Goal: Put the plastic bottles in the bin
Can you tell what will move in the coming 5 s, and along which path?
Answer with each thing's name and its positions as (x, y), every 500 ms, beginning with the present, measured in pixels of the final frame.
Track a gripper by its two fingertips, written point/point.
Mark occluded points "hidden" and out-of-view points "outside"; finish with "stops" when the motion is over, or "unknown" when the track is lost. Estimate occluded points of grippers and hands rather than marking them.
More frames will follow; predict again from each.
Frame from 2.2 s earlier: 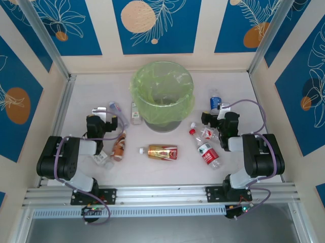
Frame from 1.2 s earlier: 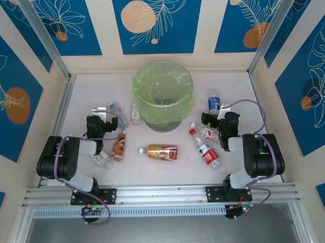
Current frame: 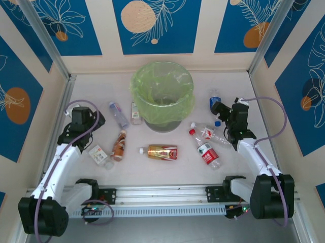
clear bottle with white label: (99, 155) (99, 155) (99, 155) (99, 155) (98, 147) (98, 121) (114, 79) (134, 75) (154, 80) (164, 93) (165, 100)
brown coffee bottle: (119, 147) (119, 147) (119, 147) (120, 147) (127, 147) (132, 146) stops
robot's left gripper: (80, 125)/(97, 114) (81, 149)/(97, 137) (89, 156)/(103, 143) (94, 156)/(104, 147) (92, 149)/(102, 141) (91, 120)/(101, 112) (107, 81)/(118, 76) (155, 57)/(166, 59) (160, 71)/(173, 74) (159, 84)/(173, 87) (159, 82)/(174, 85)
robot's right gripper: (220, 104)/(234, 113) (221, 107)/(235, 117) (220, 107)/(234, 117) (210, 109)/(226, 114) (202, 110)/(216, 110) (192, 119)/(204, 114) (185, 126)/(197, 119) (186, 123)/(198, 116) (188, 122)/(202, 115) (189, 122)/(203, 117) (192, 124)/(208, 122)

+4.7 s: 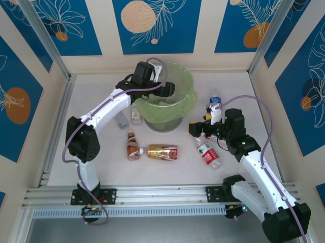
water bottle with red cap and label: (206, 150) (206, 150) (206, 150) (203, 153) (200, 154) (200, 153) (201, 149) (204, 141) (204, 121) (197, 96) (186, 79)
robot's left gripper: (158, 84)/(174, 87) (156, 82)/(172, 84) (134, 90)/(151, 92) (119, 100)/(138, 101) (116, 105)/(136, 105) (114, 105)/(134, 105) (112, 109)/(132, 107) (109, 109)/(129, 106) (118, 107)/(137, 106) (122, 107)/(140, 106) (125, 109)/(143, 109)
robot's right gripper: (190, 122)/(205, 117) (191, 127)/(208, 127) (191, 136)/(208, 139) (192, 145)/(210, 147) (192, 149)/(206, 151) (193, 149)/(205, 151) (195, 143)/(205, 145) (200, 134)/(209, 136) (199, 114)/(208, 117) (192, 87)/(201, 88) (179, 69)/(187, 71)

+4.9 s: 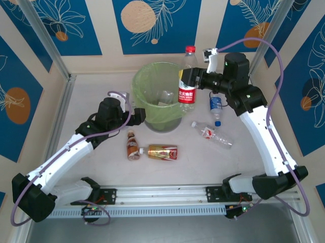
water bottle with red cap and label: (188, 80) (179, 76) (168, 78) (157, 101) stops
robot's left gripper: (125, 108)/(142, 108) (124, 111)/(142, 111) (108, 120)/(127, 115) (105, 124)/(124, 118) (109, 128)/(127, 123) (114, 137)/(132, 132) (118, 146)/(136, 140) (125, 149)/(141, 145) (127, 150)/(140, 148) (130, 150)/(140, 149) (130, 149)/(140, 147)
robot's right gripper: (181, 72)/(189, 73) (170, 62)/(178, 63) (161, 69)/(172, 67) (160, 77)/(174, 73) (160, 79)/(176, 73) (174, 91)/(191, 86) (188, 111)/(205, 111) (190, 119)/(207, 121) (188, 119)/(204, 121) (183, 129)/(199, 128) (178, 134)/(193, 132)

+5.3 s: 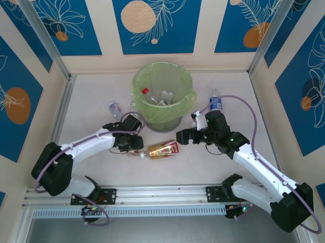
brown coffee bottle: (132, 142) (127, 123) (123, 104) (123, 86) (142, 71) (155, 66) (158, 75) (163, 84) (171, 98) (173, 100) (173, 100)
robot's left gripper: (130, 145)/(141, 144) (124, 140)/(134, 137) (118, 121)/(128, 117) (118, 90)/(129, 87) (140, 68)/(150, 69) (152, 69)/(161, 73) (155, 71)/(162, 80) (154, 68)/(162, 81) (156, 67)/(167, 80) (156, 68)/(169, 82) (147, 66)/(164, 77)
robot's right gripper: (177, 134)/(191, 131) (175, 131)/(189, 129) (174, 128)/(188, 125) (174, 128)/(187, 126) (176, 127)/(190, 125) (178, 129)/(193, 128) (179, 129)/(194, 128) (180, 129)/(195, 128) (181, 129)/(196, 128) (181, 129)/(196, 129) (173, 138)/(187, 133)

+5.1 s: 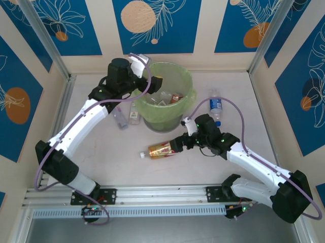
bottle with gold and red label: (160, 150) (160, 150) (160, 150) (160, 150) (160, 150) (160, 149) (159, 148) (158, 147) (157, 138) (157, 128) (165, 103)
robot's left gripper: (143, 67)/(161, 76) (116, 76)/(137, 77) (100, 107)/(118, 99) (98, 117)/(115, 106) (97, 117)/(114, 106) (97, 117)/(114, 107) (97, 117)/(114, 107) (98, 118)/(114, 108) (102, 116)/(119, 107) (106, 108)/(123, 103) (105, 110)/(123, 104)
robot's right gripper: (171, 141)/(185, 135) (166, 152)/(175, 137) (162, 162)/(162, 143) (162, 159)/(157, 142) (161, 156)/(157, 141) (159, 154)/(156, 140) (159, 155)/(157, 143) (156, 152)/(155, 141) (152, 146)/(152, 134) (149, 135)/(152, 121) (157, 107)/(162, 93)

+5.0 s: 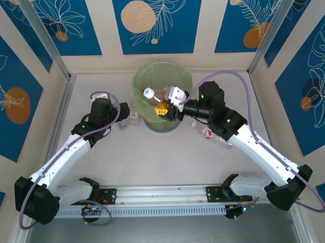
bottle with gold and red label: (165, 103) (169, 83) (169, 77) (168, 84) (168, 97) stops
robot's left gripper: (105, 110)/(123, 104) (105, 110)/(123, 104) (104, 110)/(122, 105) (102, 111)/(120, 105) (101, 113)/(119, 106) (100, 117)/(117, 108) (103, 117)/(119, 108) (104, 114)/(119, 105) (111, 113)/(126, 105) (113, 115)/(126, 108) (112, 118)/(122, 114)
robot's right gripper: (157, 106)/(162, 93) (162, 87)/(168, 74) (162, 77)/(168, 67) (159, 86)/(169, 74) (159, 82)/(173, 69) (163, 83)/(181, 72) (192, 94)/(211, 92) (194, 107)/(212, 108) (196, 109)/(213, 112) stops

